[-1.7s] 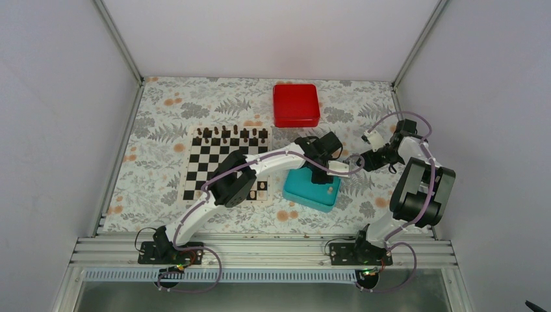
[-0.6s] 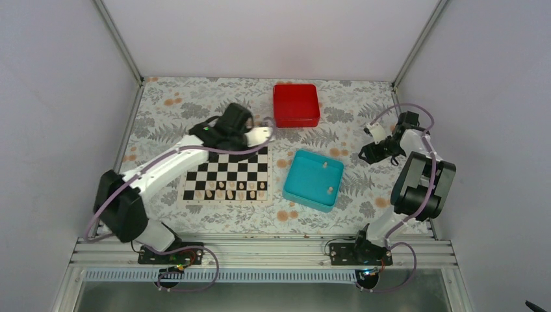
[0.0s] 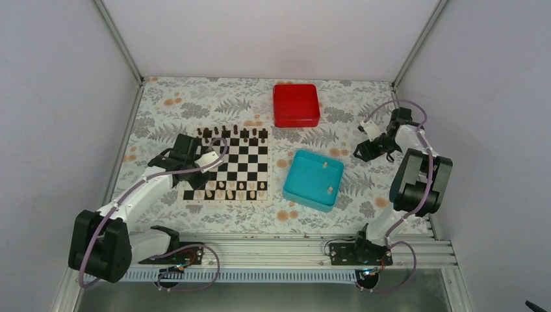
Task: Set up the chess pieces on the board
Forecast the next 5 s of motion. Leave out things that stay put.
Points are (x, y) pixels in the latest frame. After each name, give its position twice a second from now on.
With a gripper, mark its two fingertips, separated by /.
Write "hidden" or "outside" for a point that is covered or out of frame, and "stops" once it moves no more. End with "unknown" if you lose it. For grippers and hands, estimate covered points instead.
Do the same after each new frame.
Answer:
robot's left gripper: (206, 172)/(207, 174) (202, 178)/(203, 179) (201, 184)/(202, 185) (200, 185)/(201, 186) (200, 183)/(201, 184) (200, 183)/(202, 185) (197, 176)/(202, 182) (238, 125)/(242, 134) (313, 151)/(313, 163) (338, 179)/(333, 194) (336, 181)/(331, 195)

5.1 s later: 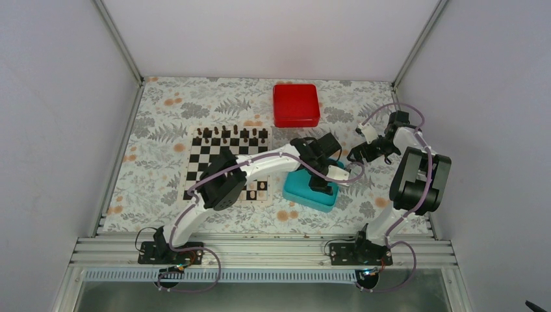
robot's left gripper: (336, 181)/(332, 195) (332, 187)/(330, 194) (332, 189)/(331, 191) (280, 142)/(280, 145) (196, 170)/(197, 172) (188, 185)/(189, 187) (189, 189)/(190, 191) (188, 191)/(189, 194) (187, 191)/(189, 194) (183, 177)/(188, 184) (245, 108)/(251, 123)

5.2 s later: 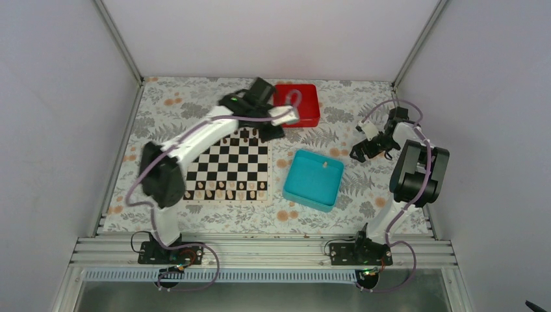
robot's left gripper: (280, 126)/(283, 135) (330, 152)/(332, 156) (316, 171)/(316, 171) (317, 159)/(317, 159) (319, 160)/(319, 160) (324, 159)/(324, 159) (318, 156)/(325, 171) (327, 159)/(333, 171) (327, 162)/(332, 172) stops
robot's right gripper: (351, 156)/(368, 146) (347, 161)/(363, 151) (342, 154)/(357, 142) (333, 153)/(345, 142) (336, 160)/(348, 148) (338, 165)/(351, 154) (340, 168)/(355, 156) (346, 167)/(364, 155) (349, 166)/(368, 155) stops

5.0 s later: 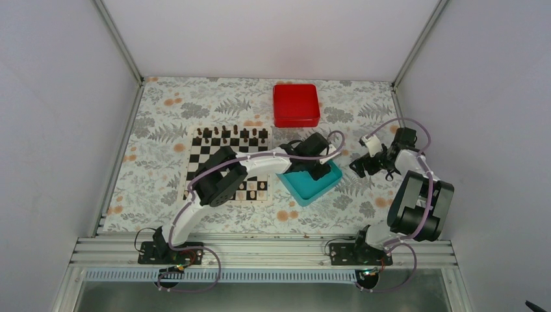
robot's left gripper: (325, 166)/(330, 172) (332, 163)/(337, 169) (331, 165)/(335, 170) (331, 164)/(335, 169) (331, 165)/(335, 170) (331, 166)/(334, 169) (333, 165)/(334, 166) (320, 166)/(321, 167) (258, 126)/(260, 128) (197, 151)/(198, 153) (196, 171)/(197, 172)

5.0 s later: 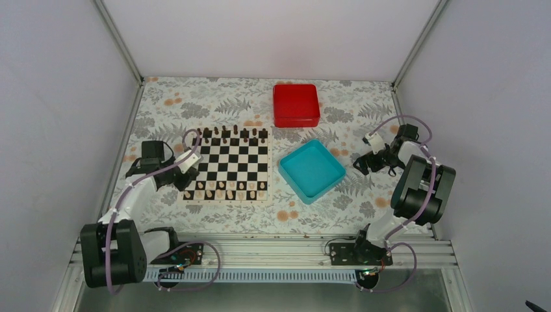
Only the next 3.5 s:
robot's left gripper: (196, 171)/(197, 172) (190, 178)/(191, 179) (187, 184)/(188, 185) (189, 185)/(190, 186) (188, 181)/(189, 182) (189, 182)/(190, 183) (188, 180)/(191, 184) (182, 168)/(187, 175)

